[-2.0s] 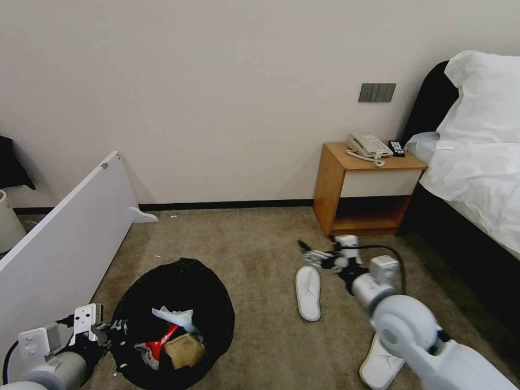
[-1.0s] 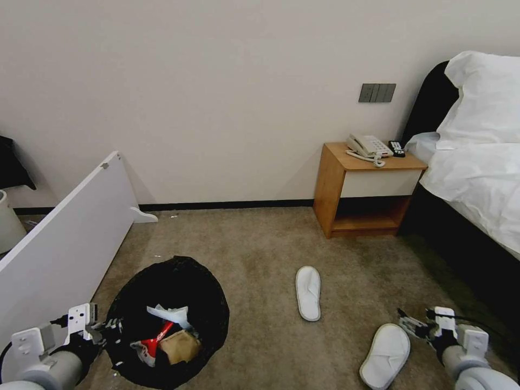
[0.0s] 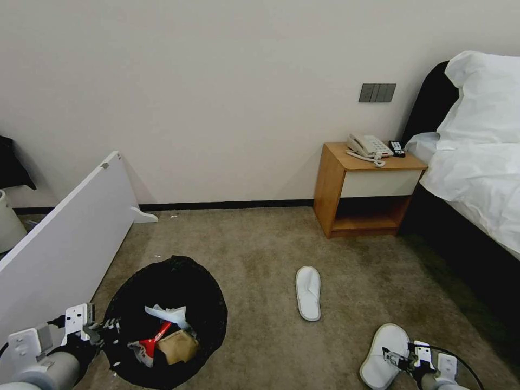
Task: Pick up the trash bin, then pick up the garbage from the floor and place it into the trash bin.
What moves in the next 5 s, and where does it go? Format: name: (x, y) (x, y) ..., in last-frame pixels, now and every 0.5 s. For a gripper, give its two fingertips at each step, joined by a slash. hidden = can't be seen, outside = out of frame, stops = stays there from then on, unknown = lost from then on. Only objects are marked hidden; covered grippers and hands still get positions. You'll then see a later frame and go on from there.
trash bin with black liner: (166, 323) (166, 323) (166, 323) (166, 323) (166, 323) (167, 323) (173, 326) (179, 330) stops
white slipper: (385, 356) (385, 356) (385, 356) (385, 356) (385, 355) (380, 288) (330, 202) (251, 150) (197, 185) (169, 254) (174, 283)
robot's left gripper: (121, 316)/(122, 316) (121, 317)/(121, 317) (121, 316)/(121, 316) (120, 316)/(121, 315) (120, 316)/(121, 316) (122, 316)/(123, 316) (127, 319)/(128, 319) (137, 325)/(138, 325) (138, 327)/(139, 326) (138, 323)/(139, 323) (138, 320)/(139, 320)
robot's right gripper: (417, 360)/(384, 350) (416, 355)/(385, 344) (412, 355)/(386, 345) (407, 353)/(399, 350) (400, 351)/(400, 350) (401, 299)/(401, 299) (355, 187)/(354, 187) (278, 130)/(278, 130) (200, 180)/(199, 180) (196, 242)/(196, 242) (195, 277)/(195, 277)

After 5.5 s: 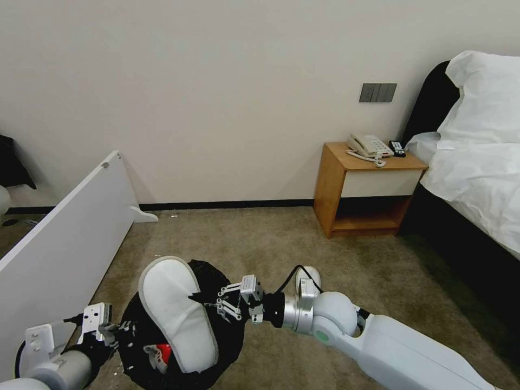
trash bin with black liner: (181, 326) (181, 326) (181, 326) (177, 326) (173, 328) (171, 328) stops
white slipper: (179, 313) (179, 312) (179, 312) (175, 311) (170, 313) (168, 314) stops
white slipper: (308, 293) (308, 293) (308, 293) (308, 293) (308, 293) (308, 293) (308, 293) (310, 301) (313, 313) (316, 328) (318, 333)
robot's left gripper: (138, 319)/(139, 318) (139, 320)/(140, 320) (138, 320)/(139, 320) (134, 321)/(135, 320) (128, 324)/(129, 323) (124, 325)/(125, 324) stops
robot's right gripper: (193, 299)/(193, 299) (199, 287)/(194, 301) (209, 264)/(194, 300) (259, 209)/(238, 239) (346, 221)/(317, 235) (395, 308)/(360, 313) (394, 330)/(359, 334) (392, 330)/(357, 335) (391, 329)/(357, 333) (391, 327)/(357, 332) (386, 339)/(353, 343)

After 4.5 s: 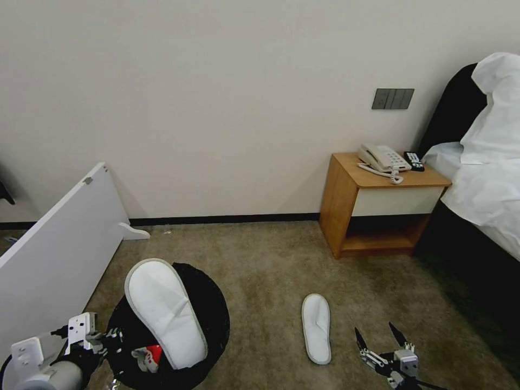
white slipper: (166, 313) (165, 312) (164, 312) (164, 312) (164, 313) (163, 311) (163, 310) (163, 310) (166, 310) (172, 311) (178, 312)
white slipper: (316, 328) (318, 333) (318, 334) (318, 334) (318, 334) (318, 334) (318, 334) (320, 334) (329, 320) (324, 278) (309, 222)
robot's left gripper: (124, 326)/(125, 325) (124, 326)/(125, 325) (121, 324)/(122, 324) (121, 325)/(122, 325) (121, 325)/(122, 325) (121, 324)/(122, 324) (121, 323)/(122, 323) (121, 323)/(122, 323) (123, 323)/(124, 322) (132, 318)/(133, 318) (138, 322)/(139, 321)
robot's right gripper: (391, 327)/(357, 332) (386, 339)/(353, 343) (361, 356)/(330, 357) (337, 339)/(310, 341) (330, 324)/(303, 326) (330, 324)/(304, 325) (329, 325)/(312, 325) (323, 323)/(321, 323) (324, 318)/(324, 318) (348, 271)/(348, 271) (328, 215)/(328, 215)

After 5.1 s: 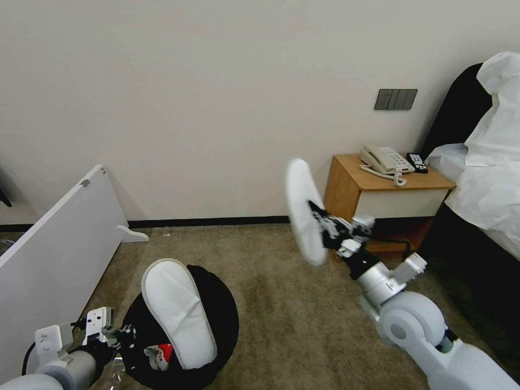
white slipper: (306, 211) (214, 188) (150, 227) (163, 252) (175, 277) (176, 292) (176, 300) stops
robot's right gripper: (313, 206)/(313, 206) (228, 182)/(227, 182) (157, 220)/(157, 220) (178, 254)/(178, 254) (182, 275)/(182, 275) (175, 289)/(175, 289) (176, 298)/(176, 298) (182, 294)/(178, 299) (189, 287)/(169, 307) (195, 280)/(166, 310) (232, 219)/(202, 236)

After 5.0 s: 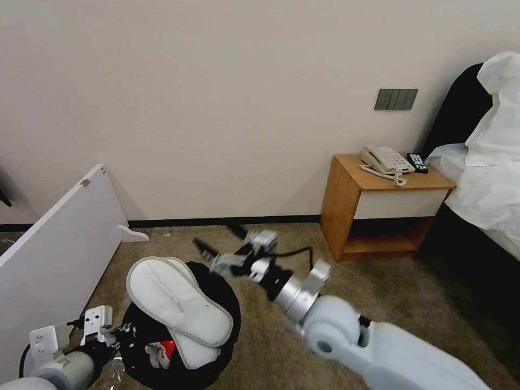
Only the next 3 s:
trash bin with black liner: (180, 326) (174, 324) (168, 322) (165, 321) (163, 320) (161, 318) (161, 316)
white slipper: (180, 312) (175, 309) (171, 306) (168, 305) (165, 305) stops
white slipper: (178, 301) (171, 299) (165, 296) (161, 296) (159, 296) stops
robot's left gripper: (138, 321)/(139, 321) (134, 321)/(135, 320) (126, 318)/(127, 317) (124, 317)/(125, 317) (121, 317)/(122, 316) stops
robot's right gripper: (232, 219)/(202, 236) (302, 203)/(275, 208) (375, 230)/(342, 230) (412, 250)/(369, 252) (406, 271)/(362, 274) (397, 278)/(352, 287) (394, 277)/(349, 286)

